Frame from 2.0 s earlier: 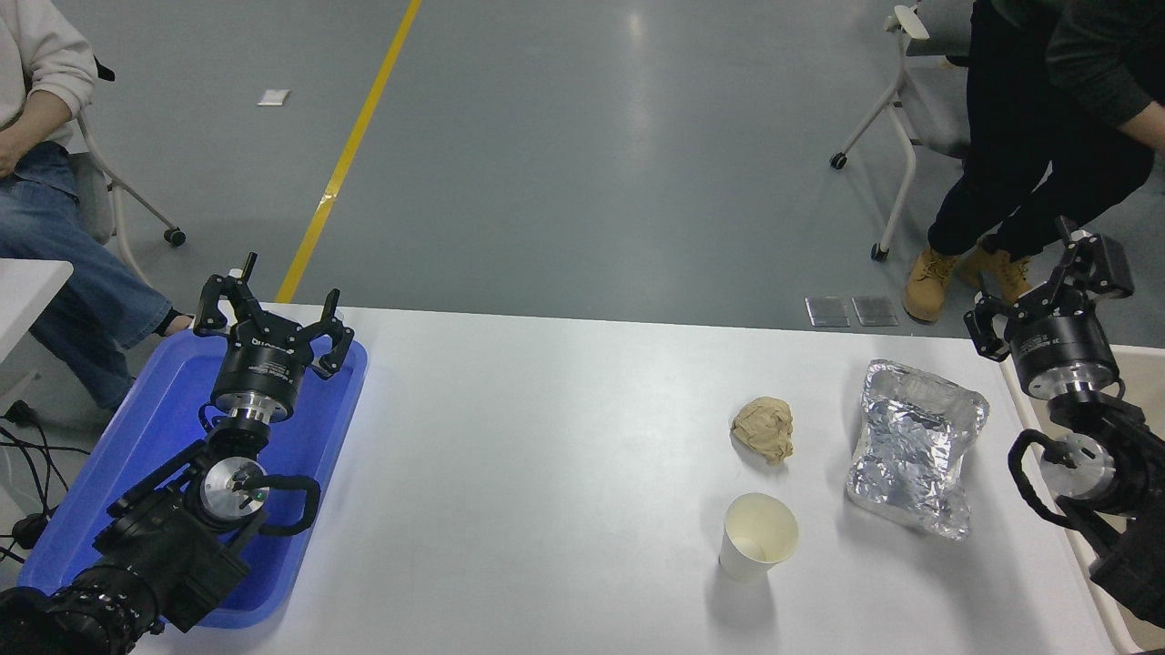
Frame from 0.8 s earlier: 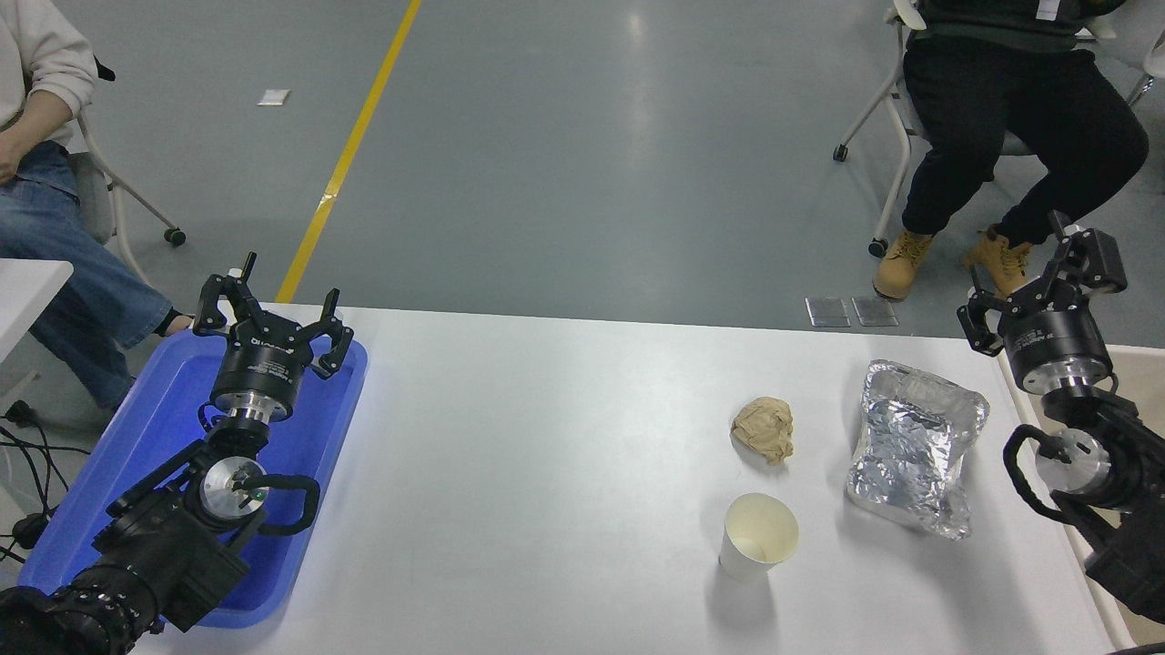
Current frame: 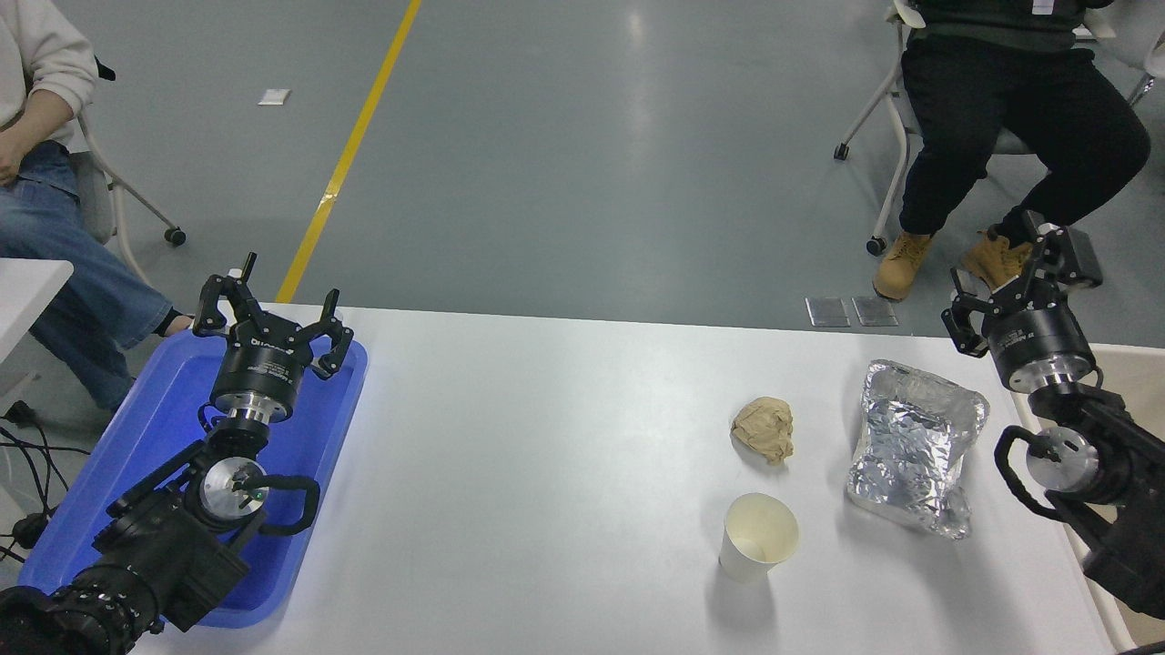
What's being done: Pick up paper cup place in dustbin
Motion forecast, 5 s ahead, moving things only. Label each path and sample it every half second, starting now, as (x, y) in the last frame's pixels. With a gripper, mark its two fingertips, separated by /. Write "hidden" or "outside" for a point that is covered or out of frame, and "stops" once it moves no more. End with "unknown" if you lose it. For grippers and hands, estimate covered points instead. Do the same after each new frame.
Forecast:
robot's right gripper: (1024, 216)/(958, 268) (997, 205)/(949, 265) (991, 215)/(956, 279) (922, 223)/(935, 285) (889, 251)/(954, 288) (836, 284)/(917, 298) (794, 376)/(878, 381) (778, 455)/(858, 451) (774, 507)/(849, 502) (777, 534)/(829, 531) (802, 534)/(802, 534)

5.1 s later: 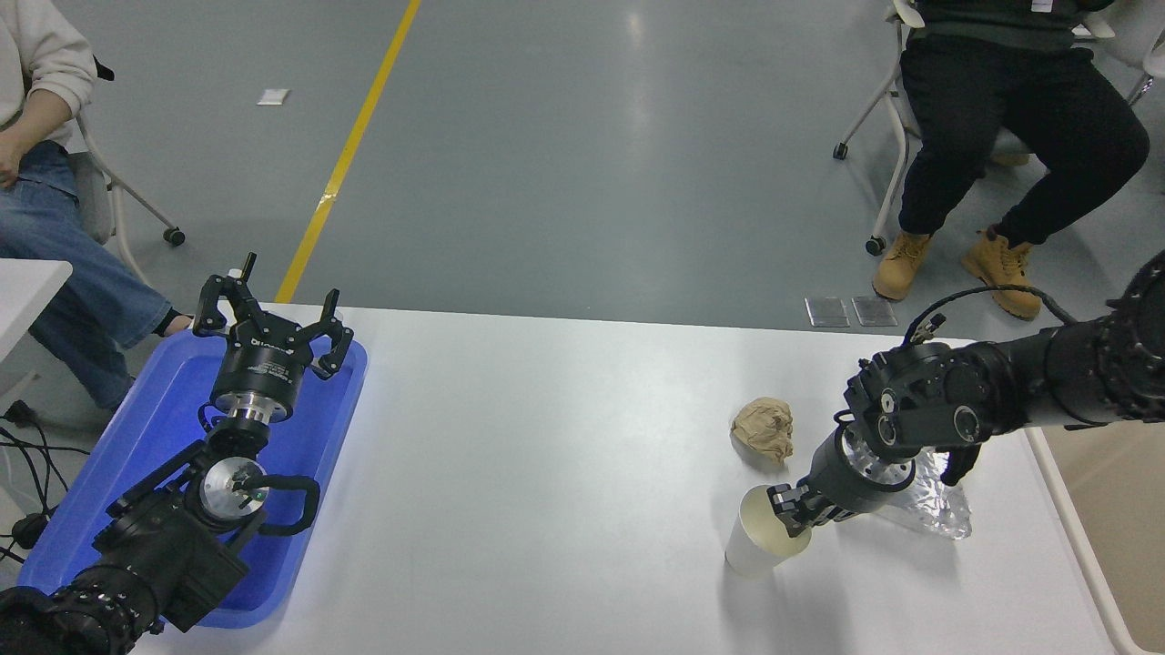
white paper cup: (766, 529) (763, 466) (777, 325) (816, 226) (884, 170) (1037, 150) (1149, 189) hidden hidden (1156, 489) hidden
robot's right gripper: (799, 531)/(799, 531) (791, 479)/(791, 479) (806, 343)/(806, 343) (857, 225)/(857, 225) (901, 173)/(901, 173) (1095, 155)/(1095, 155) outside outside outside outside outside

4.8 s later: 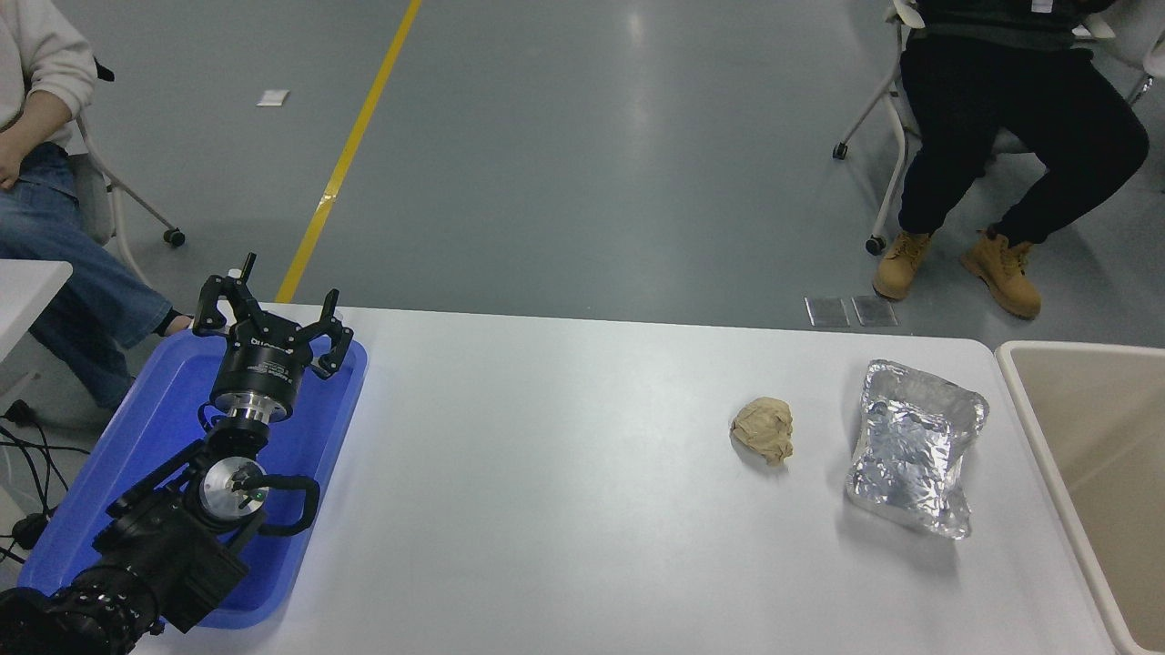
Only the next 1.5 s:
robot's right gripper: outside outside (1052, 153)/(1137, 186) (911, 195)/(1000, 209)

